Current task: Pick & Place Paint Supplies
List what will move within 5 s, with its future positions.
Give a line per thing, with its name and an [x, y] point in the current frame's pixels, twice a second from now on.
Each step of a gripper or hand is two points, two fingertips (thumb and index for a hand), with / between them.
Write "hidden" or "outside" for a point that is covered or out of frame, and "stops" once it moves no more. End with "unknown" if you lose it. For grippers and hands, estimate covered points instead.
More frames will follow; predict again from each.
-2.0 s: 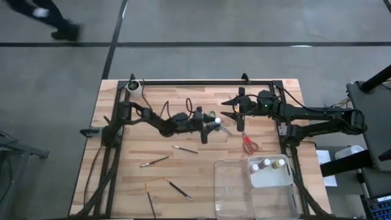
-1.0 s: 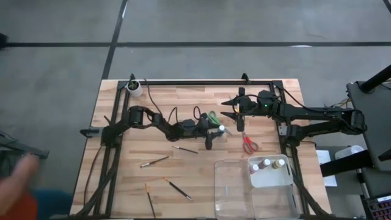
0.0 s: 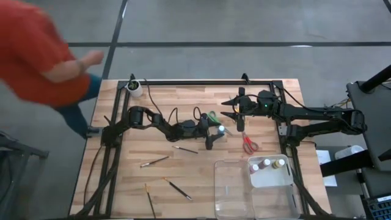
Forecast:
hand of passer-by in red on the right: [95, 51]/[103, 54] [143, 1]/[148, 3] [190, 30]/[188, 36] outside outside outside outside outside outside outside outside
robot's left gripper: [221, 124]/[224, 134] [210, 114]/[213, 125] [183, 107]/[187, 117] [175, 112]/[178, 122] [175, 116]/[177, 126] [173, 120]/[175, 130] stops
robot's right gripper: [220, 112]/[221, 104] [220, 112]/[221, 104] [220, 112]/[221, 104] [220, 112]/[221, 104] [220, 112]/[221, 104] [220, 112]/[221, 104] [220, 112]/[221, 104] [221, 112]/[221, 105] [220, 111]/[221, 105] [219, 116]/[220, 109] [221, 119]/[223, 112]

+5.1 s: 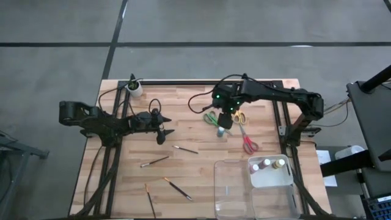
robot's right gripper: [220, 119]/[222, 113] [222, 126]/[222, 118] [220, 129]/[220, 121] [220, 130]/[221, 122] [220, 131]/[221, 123] [221, 129]/[222, 121] [220, 130]/[221, 122] [221, 132]/[221, 125] stops

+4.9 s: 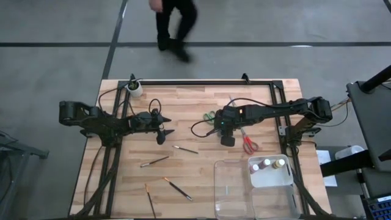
teal paint bottle: [221, 131] [222, 131] [230, 130] [250, 137] [263, 161] hidden hidden hidden hidden hidden hidden
hand of passer-by in black on the right: [162, 9]/[158, 12] [254, 19]/[249, 24] [346, 32]/[341, 37] [349, 59]/[342, 62] outside outside outside outside outside outside outside
robot's right gripper: [220, 131]/[220, 127] [220, 131]/[221, 127] [230, 129]/[231, 124] [253, 138]/[255, 134] [267, 159]/[270, 155] [268, 167]/[271, 164] [265, 171]/[269, 168] [263, 175]/[266, 172] [263, 175]/[266, 172] [261, 176]/[268, 170] [261, 173]/[268, 167]

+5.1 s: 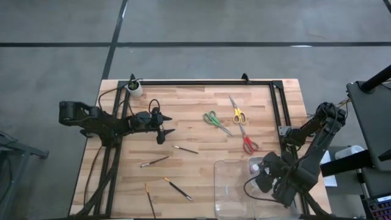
robot's right gripper: [260, 171]/[267, 165] [253, 160]/[259, 152] [241, 146]/[244, 136] [235, 130]/[237, 120] [237, 111]/[241, 103] stops

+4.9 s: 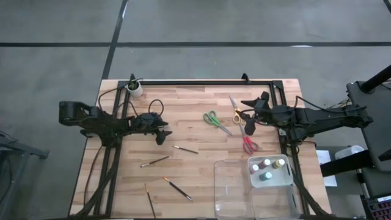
robot's right gripper: [235, 111]/[240, 102] [229, 117]/[232, 109] [209, 129]/[211, 120] [196, 139]/[197, 130] [189, 146]/[191, 137] [186, 149]/[188, 141] [188, 154]/[189, 146] [188, 154]/[190, 146] [190, 154]/[191, 149] [190, 152]/[191, 149] [193, 149]/[194, 145]

